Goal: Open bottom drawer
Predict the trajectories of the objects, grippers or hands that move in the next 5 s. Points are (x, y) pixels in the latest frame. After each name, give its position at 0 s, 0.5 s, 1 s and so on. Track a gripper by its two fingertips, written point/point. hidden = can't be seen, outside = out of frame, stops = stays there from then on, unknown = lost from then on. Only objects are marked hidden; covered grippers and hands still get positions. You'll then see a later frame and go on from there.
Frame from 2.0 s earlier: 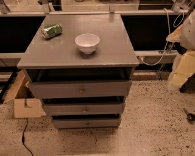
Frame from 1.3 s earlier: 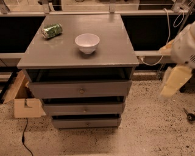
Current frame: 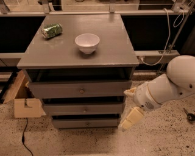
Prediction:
white gripper with yellow fingers: (124, 92)/(121, 129) (121, 99)/(118, 134) (113, 110)/(112, 141) (108, 115)/(106, 144) (102, 121)/(101, 148) (103, 120)/(103, 145) (105, 118)/(105, 142) (107, 116)/(106, 138) stops

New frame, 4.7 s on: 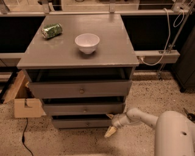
grey bottom drawer: (87, 122) (87, 122) (87, 122) (87, 122) (86, 123) (86, 125) (86, 126) (86, 128) (86, 128) (86, 128) (86, 133)
white gripper with yellow fingers: (106, 114)/(105, 137) (106, 114)/(105, 137) (107, 114)/(105, 136) (107, 114)/(105, 135) (107, 116)/(105, 132) (106, 119)/(104, 128) (106, 121)/(104, 130) (107, 121)/(105, 138) (107, 121)/(106, 145) (108, 125)/(107, 147) (109, 135)/(108, 145)

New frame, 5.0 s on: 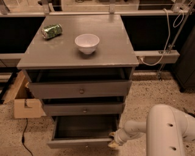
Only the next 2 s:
grey bottom drawer: (86, 133) (86, 136) (86, 137) stops
white gripper with yellow fingers: (109, 135)/(108, 145) (110, 140)/(109, 149) (110, 142)/(110, 151) (110, 143)/(110, 152) (111, 144)/(111, 151)

